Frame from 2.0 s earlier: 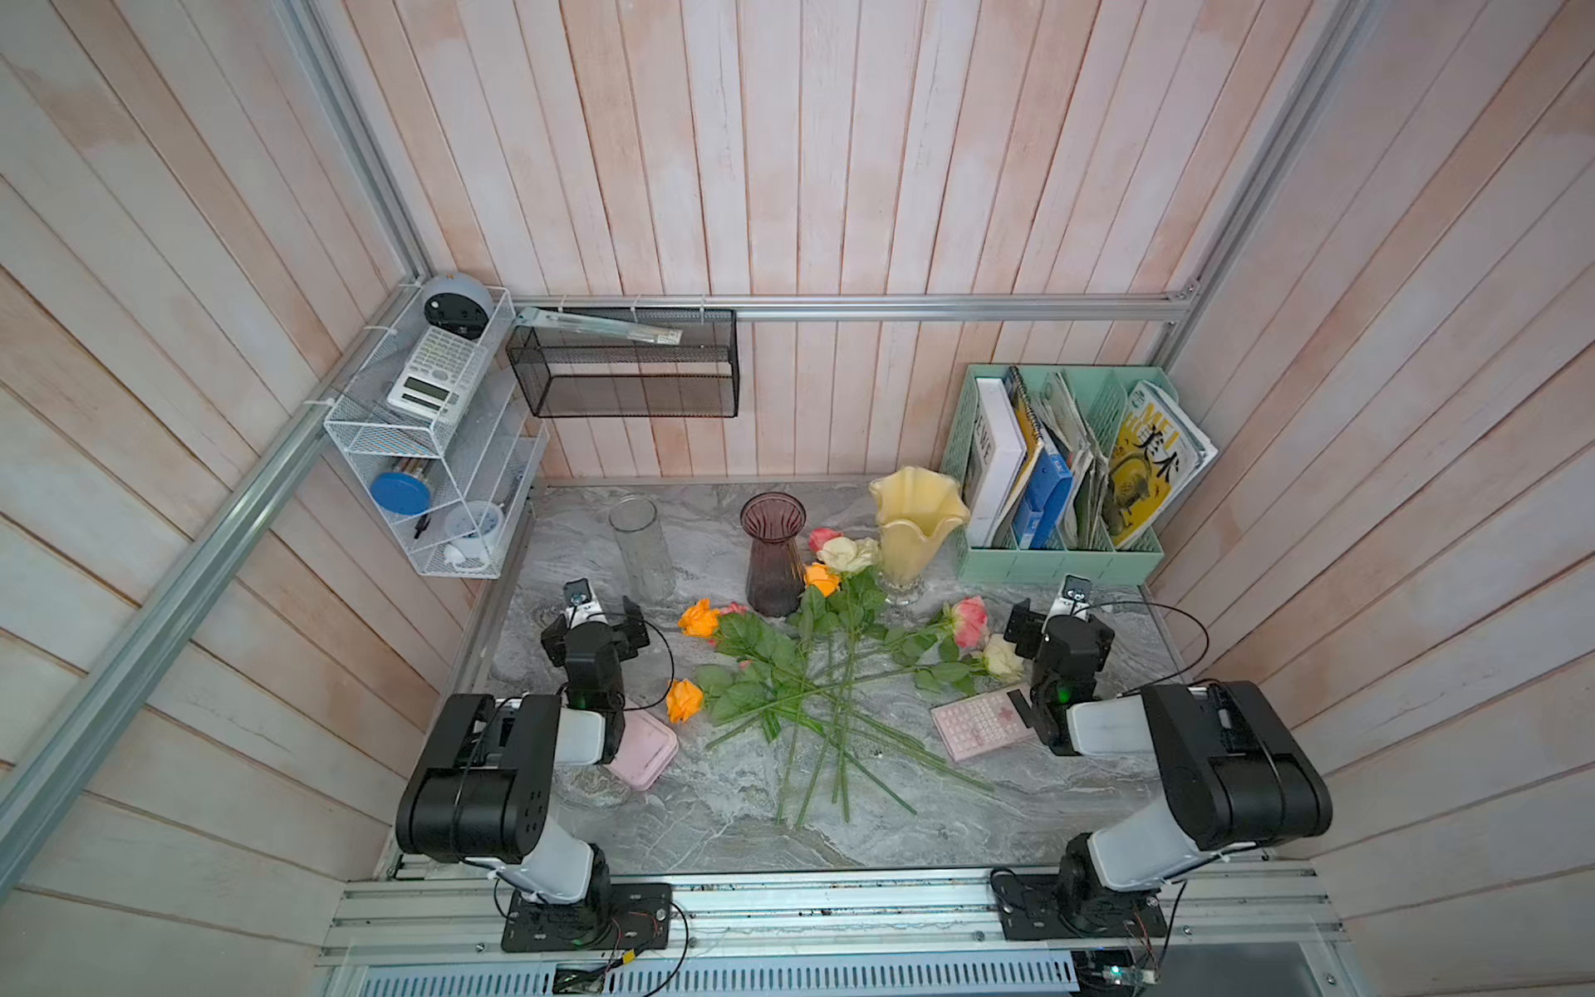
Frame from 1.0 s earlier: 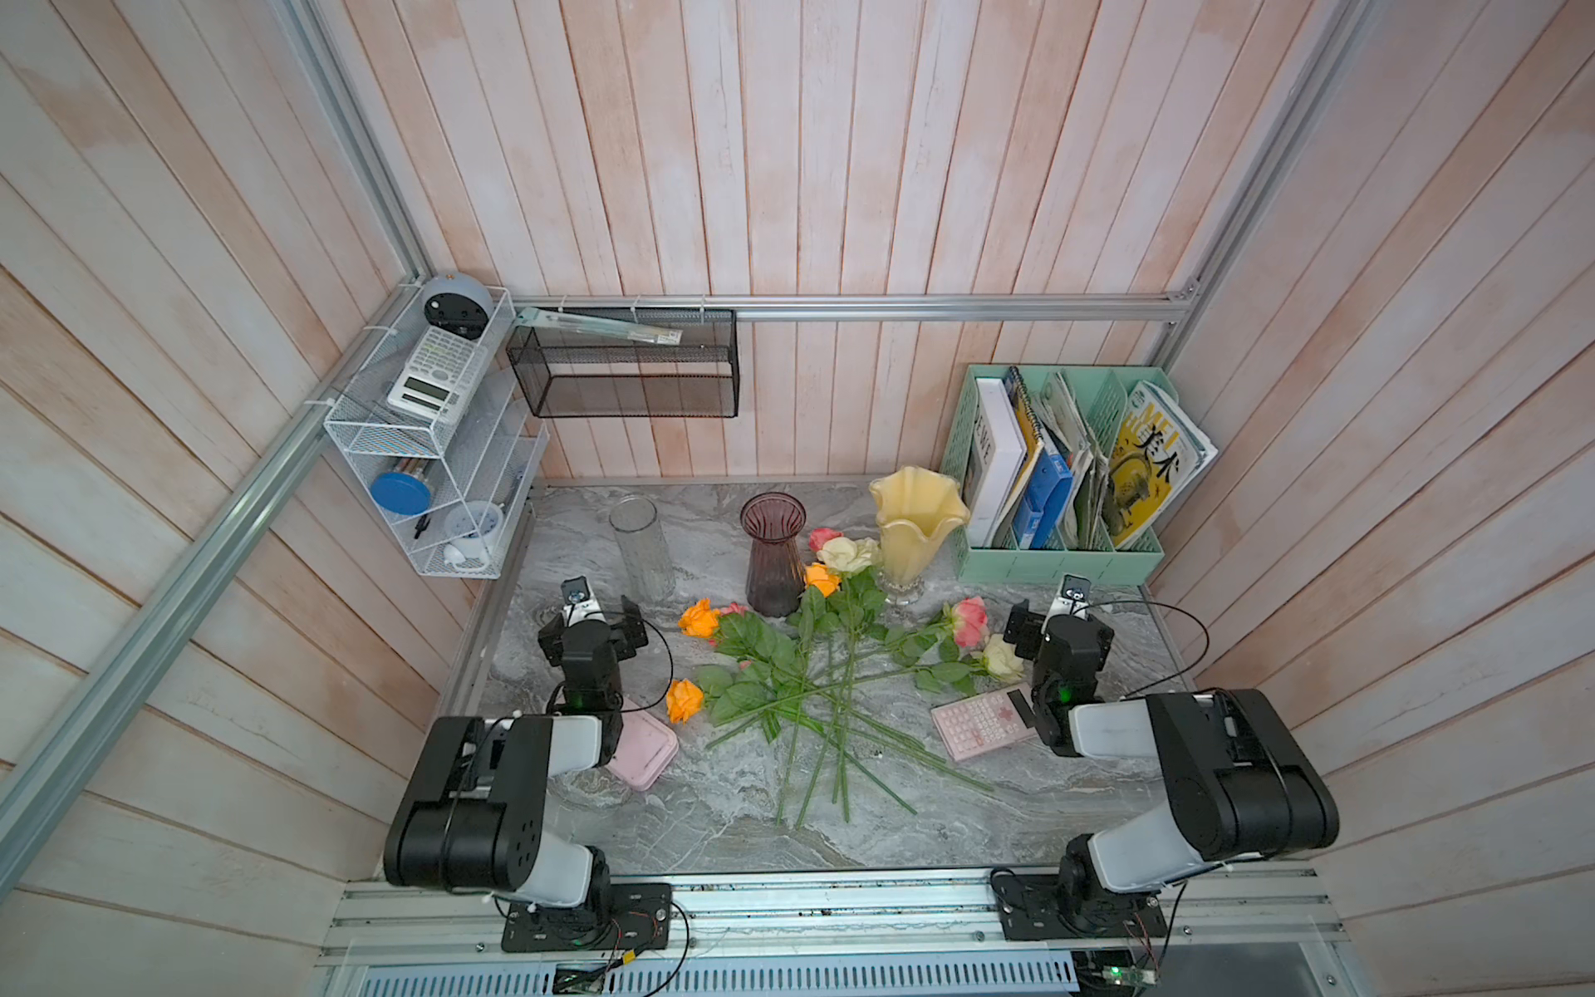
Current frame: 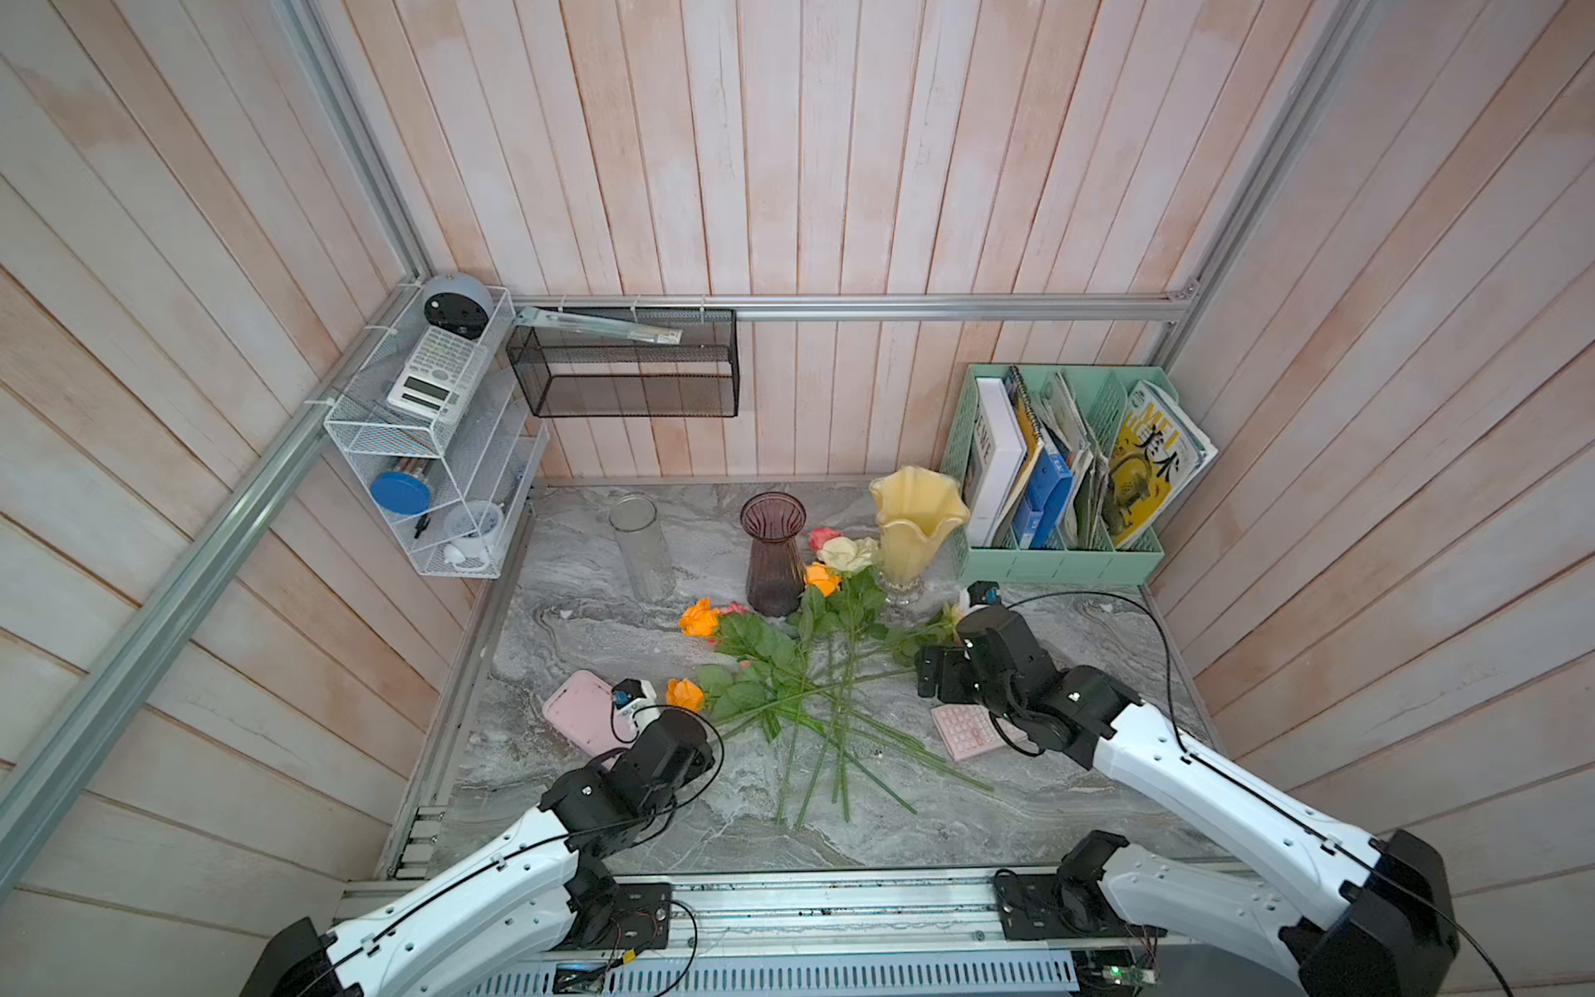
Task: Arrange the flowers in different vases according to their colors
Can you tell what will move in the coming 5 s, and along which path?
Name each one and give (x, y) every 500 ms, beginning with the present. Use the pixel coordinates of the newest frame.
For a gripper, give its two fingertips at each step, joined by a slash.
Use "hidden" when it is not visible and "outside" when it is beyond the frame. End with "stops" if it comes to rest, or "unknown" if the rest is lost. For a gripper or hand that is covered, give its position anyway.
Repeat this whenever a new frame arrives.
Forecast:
flat pink case: (601, 718) (596, 715) (571, 703) stops
pink calculator: (989, 720) (989, 720) (989, 720) (989, 720) (1003, 718) (1053, 713) stops
robot's left gripper: (694, 735)/(694, 734) (664, 747)/(665, 746) (606, 750)/(607, 749) (606, 738)/(611, 732) (612, 734)/(616, 730) (613, 732)/(617, 728) (628, 720)/(652, 698) (765, 672)/(804, 680) (797, 691)/(836, 702) (771, 709)/(810, 716) (768, 707)/(806, 713)
robot's right gripper: (918, 658)/(978, 660) (907, 699)/(969, 700) (912, 714)/(976, 707) (916, 724)/(918, 724) (926, 725)/(928, 725) (1008, 736)/(1011, 737) (995, 691)/(1013, 697) (907, 669)/(938, 672) (887, 699)/(912, 704) (843, 693)/(859, 696) (843, 693)/(850, 695)

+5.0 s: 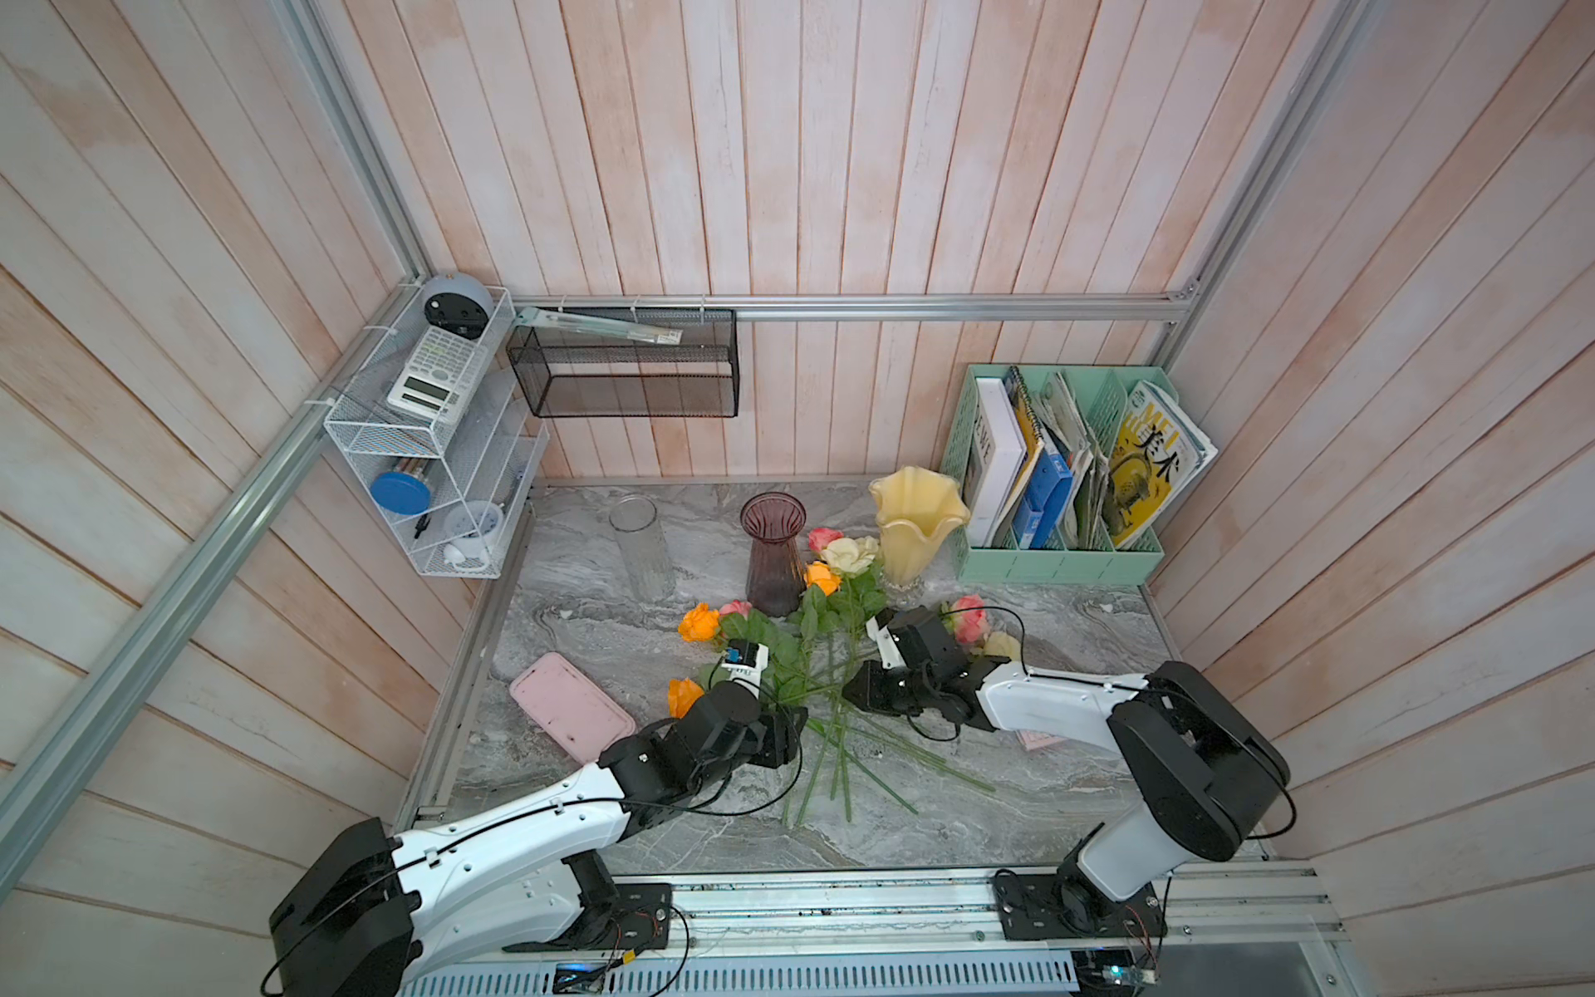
cream rose: (842, 633) (840, 628) (854, 603) (877, 570) (948, 396) (970, 346) (983, 316) (915, 423) (851, 497) (860, 501) (862, 503)
robot's left gripper: (768, 707)/(806, 713) (764, 707)/(802, 713) (760, 707)/(799, 712) (758, 709)/(796, 715) (757, 711)/(796, 716) (752, 719)/(791, 723) (744, 720)/(783, 723) (741, 718)/(780, 719) stops
robot's right gripper: (843, 693)/(850, 695) (844, 695)/(846, 696) (856, 679)/(859, 679) (887, 657)/(890, 657) (904, 500)/(908, 499) (952, 430)/(957, 430) (964, 405)/(968, 405) (915, 485)/(928, 483) (924, 489)/(960, 486) (918, 605)/(947, 606) (856, 671)/(878, 676)

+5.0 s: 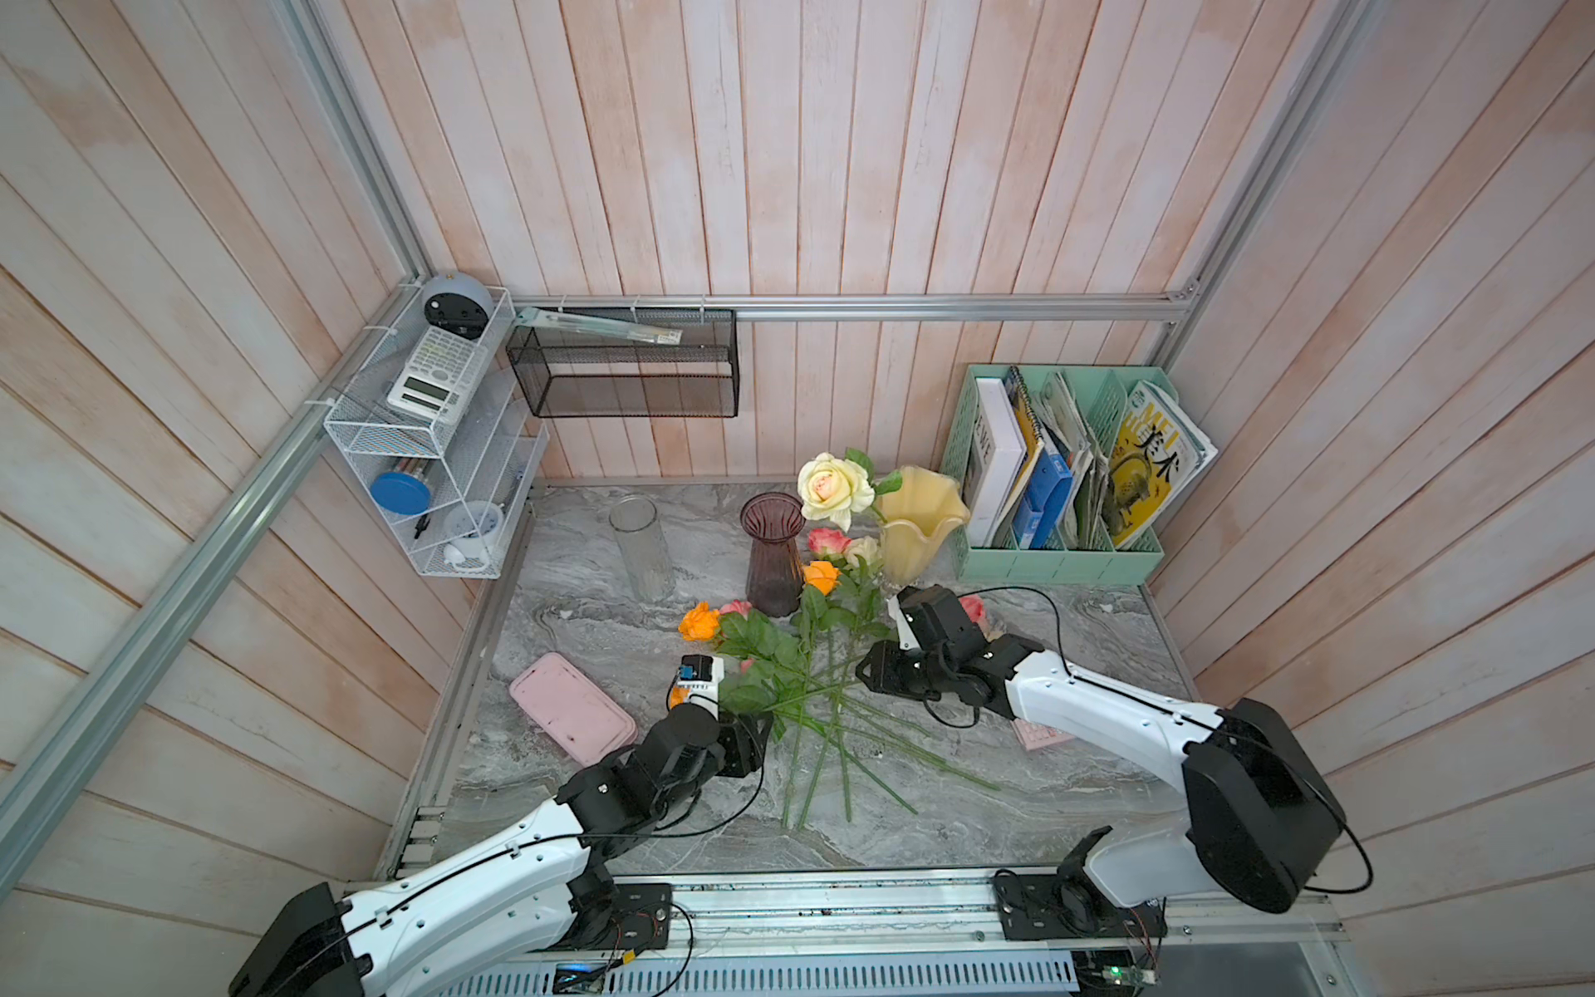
cream rose: (842, 651) (842, 651) (842, 651) (840, 648) (840, 633) (844, 624) (842, 636) (831, 646) (820, 658) (716, 549) (844, 260)
robot's right gripper: (856, 671)/(878, 676) (830, 665)/(848, 670) (835, 669)/(850, 673) (837, 668)/(842, 670) (841, 649)/(845, 650) (848, 635)/(852, 637) (849, 656)/(853, 658) (837, 670)/(841, 670) (832, 702)/(836, 702) (751, 646)/(754, 644) (793, 379)/(797, 376)

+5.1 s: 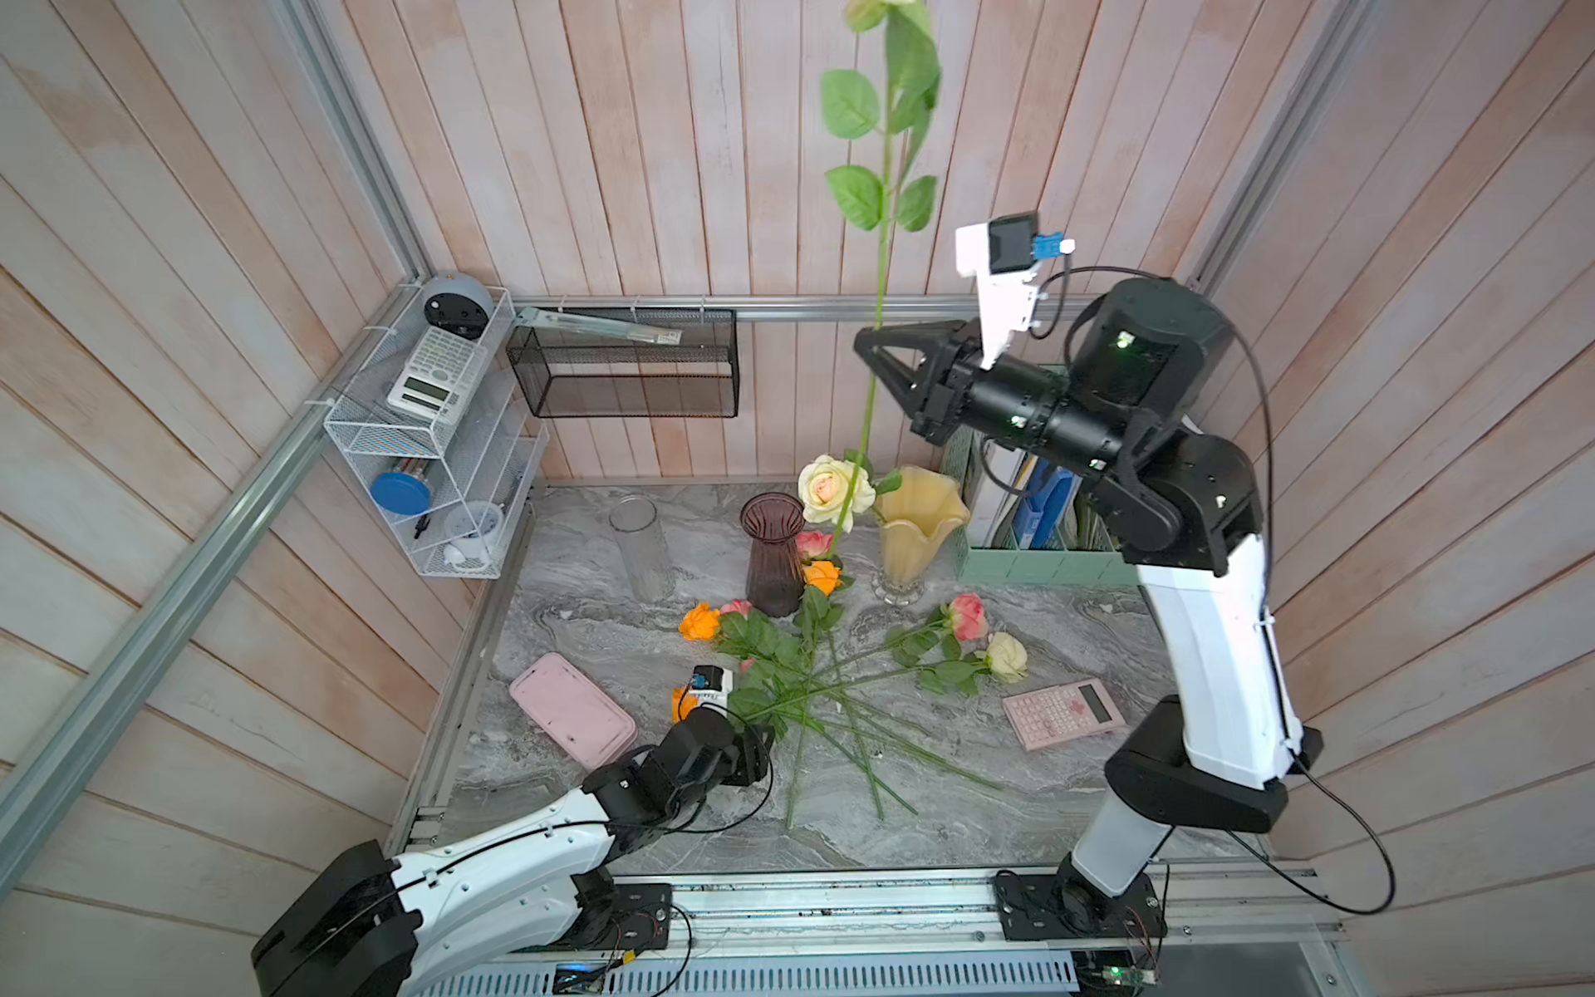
cream rose: (882, 194) (1040, 194) (984, 318) (930, 400) (911, 394) stops
robot's left gripper: (734, 730)/(773, 731) (738, 726)/(777, 728) (742, 726)/(780, 728) (744, 727)/(783, 729) (751, 717)/(789, 720) (752, 726)/(790, 730) (784, 686)/(823, 703) (826, 675)/(855, 708) (846, 666)/(868, 696) stops
robot's right gripper: (850, 343)/(855, 340) (1027, 291)/(1034, 291) (948, 393)/(953, 393) (923, 467)/(960, 464) (966, 516)/(1004, 514) (881, 665)/(909, 667) (907, 668)/(937, 672) (936, 671)/(967, 679) (944, 676)/(975, 684) stops

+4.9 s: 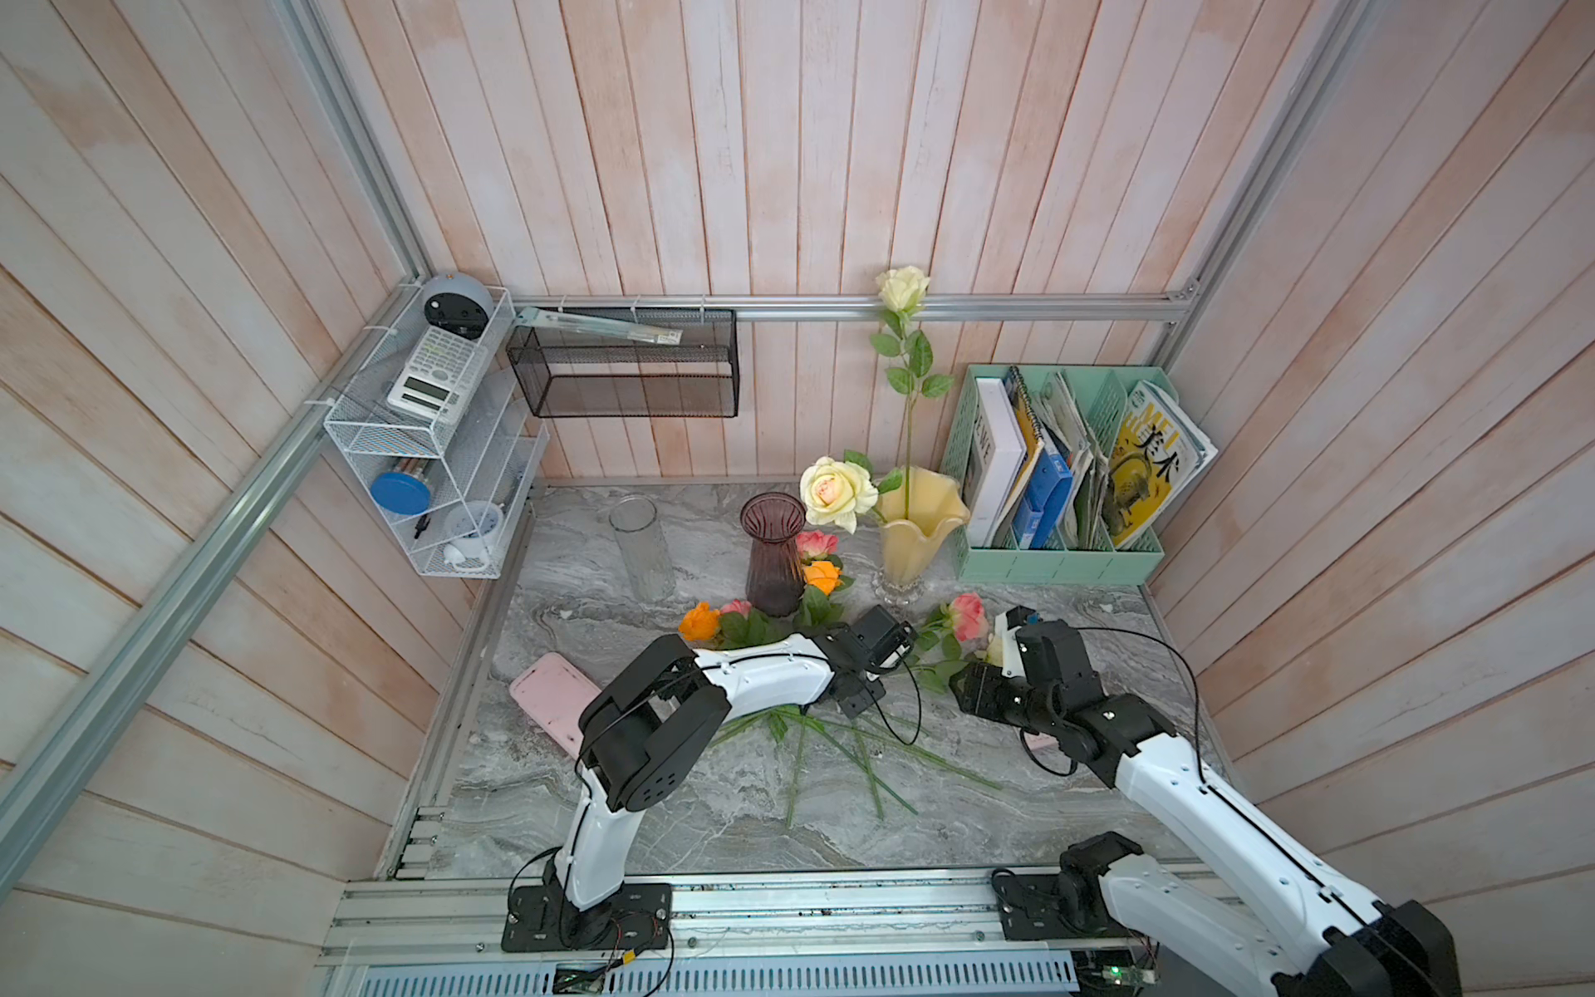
cream rose: (927, 670) (922, 663) (917, 648) (942, 618) (953, 519) (970, 373) (1018, 303) (1014, 290) (997, 342) (1005, 443) (977, 653)
robot's left gripper: (849, 671)/(862, 689) (858, 676)/(862, 682) (865, 674)/(867, 677) (872, 673)/(874, 675) (887, 621)/(889, 623) (929, 474)/(932, 476) (980, 420)/(983, 422) (964, 369)/(968, 371) (941, 430)/(954, 437) (912, 431)/(981, 464) (897, 546)/(971, 593)
robot's right gripper: (951, 681)/(981, 689) (953, 682)/(983, 690) (970, 676)/(1001, 685) (1024, 642)/(1058, 652) (1020, 643)/(1053, 646) (1003, 665)/(1035, 667) (988, 656)/(1018, 659) (980, 657)/(1008, 660) stops

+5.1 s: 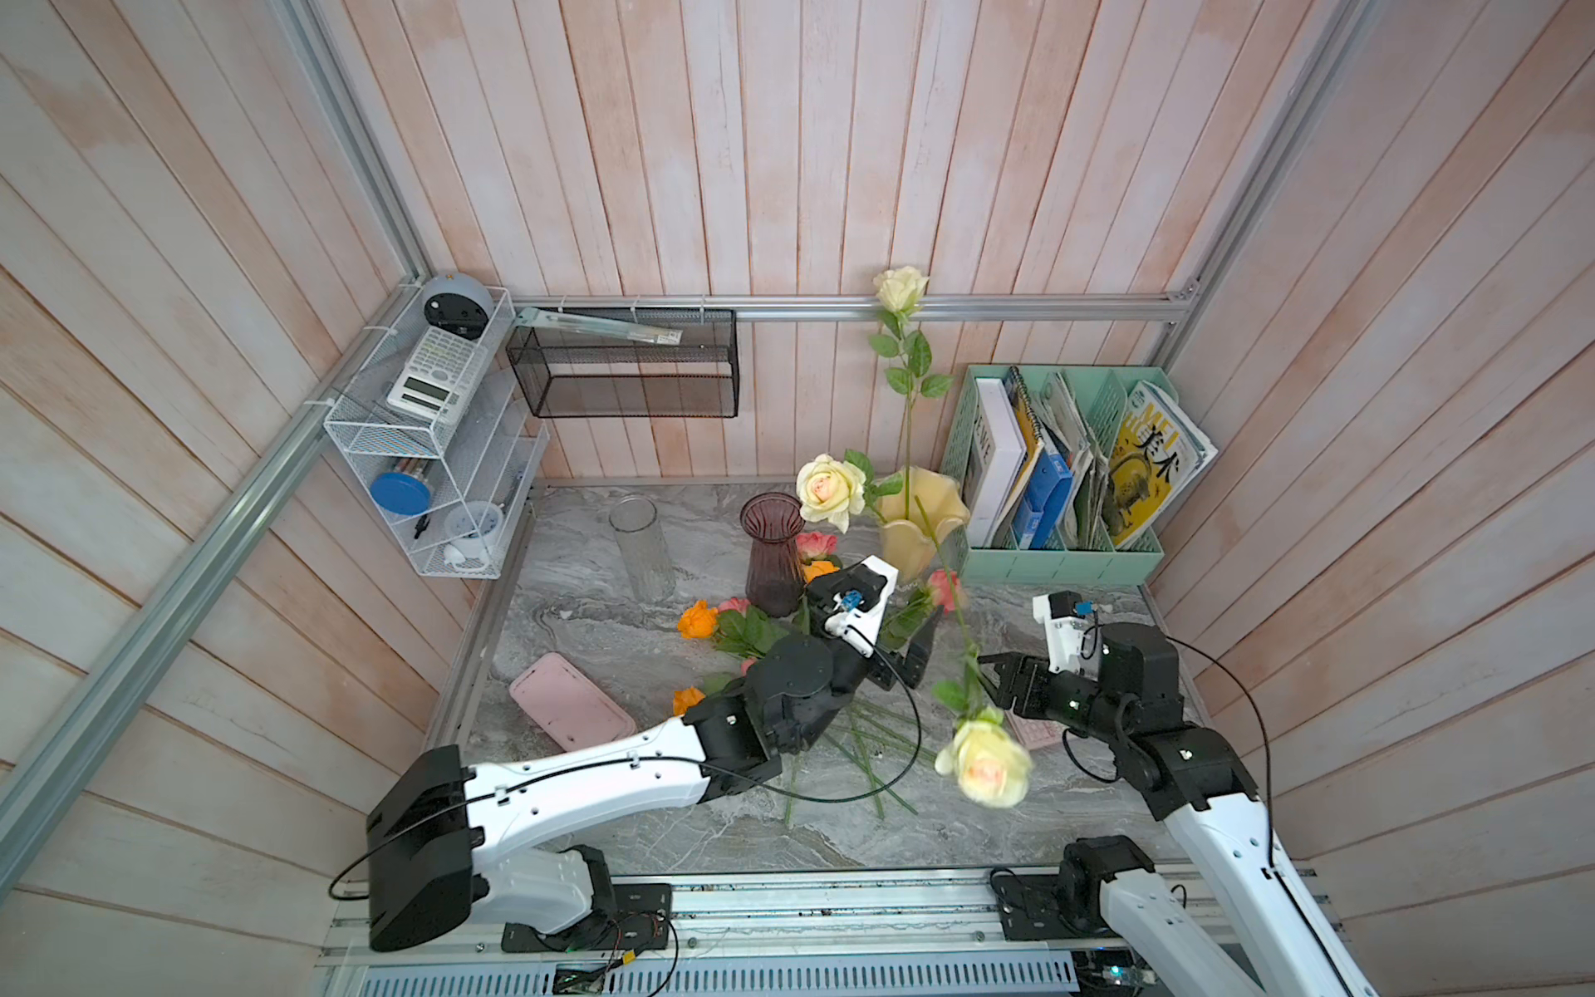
cream rose: (969, 700) (947, 783) (952, 775) (952, 775) (952, 775) (952, 775) (948, 776) (942, 778) (929, 773) (897, 760) (892, 763)
robot's left gripper: (867, 565)/(940, 608) (794, 620)/(864, 650) (792, 625)/(859, 651) (789, 646)/(850, 670) (758, 641)/(815, 660) (759, 646)/(814, 665) (757, 650)/(813, 668) (750, 656)/(805, 673) (750, 657)/(805, 673) (740, 661)/(796, 677) (732, 664)/(788, 679)
robot's right gripper: (970, 661)/(996, 665) (953, 667)/(977, 674) (976, 653)/(1008, 659) (962, 651)/(997, 631) (996, 721)/(1008, 679) (980, 709)/(978, 666) (958, 712)/(950, 671) (955, 699)/(950, 658) (950, 722)/(942, 681) (908, 703)/(900, 669) (906, 714)/(898, 681)

